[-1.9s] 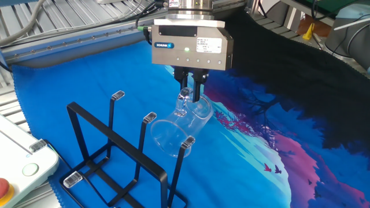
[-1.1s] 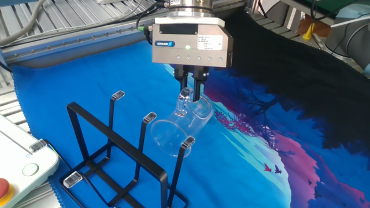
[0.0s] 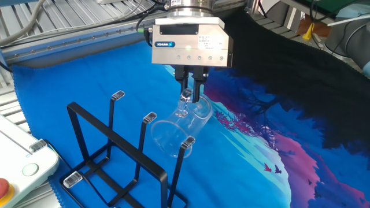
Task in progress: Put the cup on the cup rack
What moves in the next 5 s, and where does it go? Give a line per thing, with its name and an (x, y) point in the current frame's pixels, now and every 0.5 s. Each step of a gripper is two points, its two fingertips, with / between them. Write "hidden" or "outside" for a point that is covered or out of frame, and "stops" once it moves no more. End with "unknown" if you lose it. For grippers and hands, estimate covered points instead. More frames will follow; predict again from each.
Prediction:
clear plastic cup with handle: (182, 123) (181, 126) (179, 127) (179, 128) (179, 128) (179, 127) (180, 127) (181, 125) (183, 121) (186, 116) (185, 113)
robot gripper: (183, 100)/(195, 102) (181, 101)/(194, 103) (180, 102)/(194, 104) (179, 104)/(193, 106) (179, 105)/(192, 107) (180, 106)/(192, 109) (180, 107)/(192, 110) (181, 106)/(193, 109) (182, 102)/(194, 105) (185, 97)/(197, 101) (185, 94)/(197, 98)

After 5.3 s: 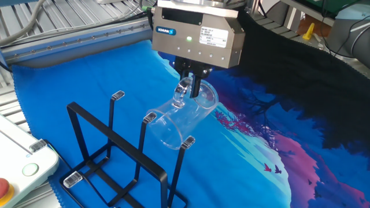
clear plastic cup with handle: (183, 112) (179, 112) (178, 108) (177, 104) (177, 99) (178, 91) (178, 84) (174, 83) (158, 77) (138, 80) (125, 86)
robot gripper: (182, 93)/(194, 97) (180, 92)/(191, 97) (179, 89)/(189, 94) (178, 86)/(187, 91) (179, 80)/(187, 86) (179, 70)/(188, 76) (180, 62)/(190, 68) (177, 61)/(187, 66) (160, 55)/(170, 60) (139, 56)/(150, 62) (127, 62)/(138, 68)

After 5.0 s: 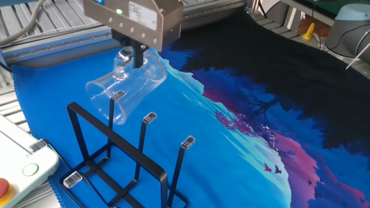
clear plastic cup with handle: (125, 86) (123, 92) (125, 103) (126, 104) (130, 103) (129, 102) (126, 104) (124, 105) (125, 105) stops
robot gripper: (127, 62)/(138, 68) (121, 70)/(132, 77) (122, 82)/(133, 89) (122, 84)/(133, 90) (128, 80)/(140, 85) (129, 79)/(143, 84) (126, 82)/(140, 88) (125, 87)/(140, 92) (130, 88)/(145, 93) (133, 89)/(148, 93) (137, 92)/(152, 96)

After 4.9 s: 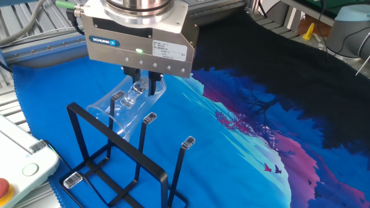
robot gripper: (136, 91)/(151, 95) (140, 95)/(156, 99) (140, 96)/(156, 100) (139, 99)/(156, 102) (138, 104)/(156, 107) (136, 107)/(153, 109) (134, 107)/(151, 111) (132, 107)/(149, 111) (131, 103)/(148, 108) (131, 98)/(145, 102) (131, 97)/(144, 102)

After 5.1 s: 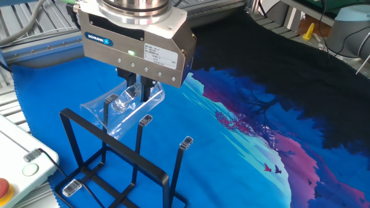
clear plastic cup with handle: (123, 107) (127, 109) (131, 110) (132, 111) (133, 111) (131, 109) (132, 109) (133, 108) (138, 107) (142, 108) (143, 108)
robot gripper: (131, 96)/(144, 102) (135, 98)/(149, 104) (140, 101)/(154, 106) (142, 102)/(157, 106) (143, 101)/(157, 106) (139, 100)/(152, 106) (140, 99)/(152, 105) (141, 97)/(154, 103) (147, 95)/(160, 101) (153, 94)/(166, 99) (154, 95)/(168, 100)

